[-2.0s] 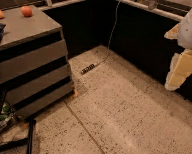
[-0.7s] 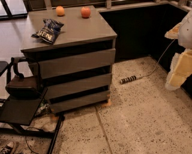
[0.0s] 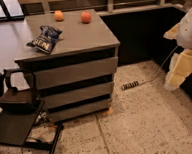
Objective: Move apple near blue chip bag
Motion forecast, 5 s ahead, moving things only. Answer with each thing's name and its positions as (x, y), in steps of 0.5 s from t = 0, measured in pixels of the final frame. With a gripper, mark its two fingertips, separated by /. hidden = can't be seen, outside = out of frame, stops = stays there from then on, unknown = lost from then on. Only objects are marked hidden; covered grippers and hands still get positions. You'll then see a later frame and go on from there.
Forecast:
red apple: (86, 17) (52, 22) (38, 24) (53, 23) (97, 19) (98, 23) (98, 28) (111, 31) (133, 36) (153, 45) (151, 49)

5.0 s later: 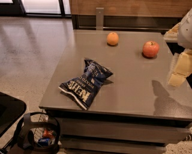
red apple: (151, 49) (167, 53) (139, 49) (127, 48) stops
robot gripper: (169, 88)/(165, 36) (169, 88)/(165, 36) (169, 88)/(165, 36) (166, 82)/(163, 33) (156, 64)/(157, 26) (149, 50)/(155, 18) (147, 45)/(156, 18) (141, 48)/(151, 24) (131, 50)/(144, 27) (131, 50)/(144, 28) (130, 51)/(143, 31)

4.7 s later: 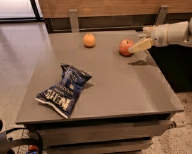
red apple: (127, 48) (127, 48) (127, 48) (127, 48) (127, 47) (126, 46) (125, 46) (125, 46) (127, 44) (128, 46) (125, 55)
robot gripper: (130, 51)/(143, 29) (129, 51)/(142, 32) (127, 52)/(139, 34) (123, 54)/(135, 36) (121, 53)/(130, 39) (120, 51)/(127, 39) (119, 51)/(127, 40) (119, 50)/(126, 39) (120, 50)/(129, 37) (121, 53)/(130, 39) (119, 63)/(125, 47)

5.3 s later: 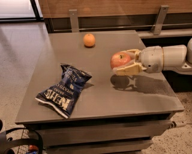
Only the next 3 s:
red apple: (121, 62) (112, 72) (102, 81) (100, 88) (98, 94) stops
robot gripper: (114, 71)/(119, 53) (107, 83)/(107, 63) (100, 93)/(96, 72) (99, 100)/(93, 78) (97, 106)/(91, 85) stops

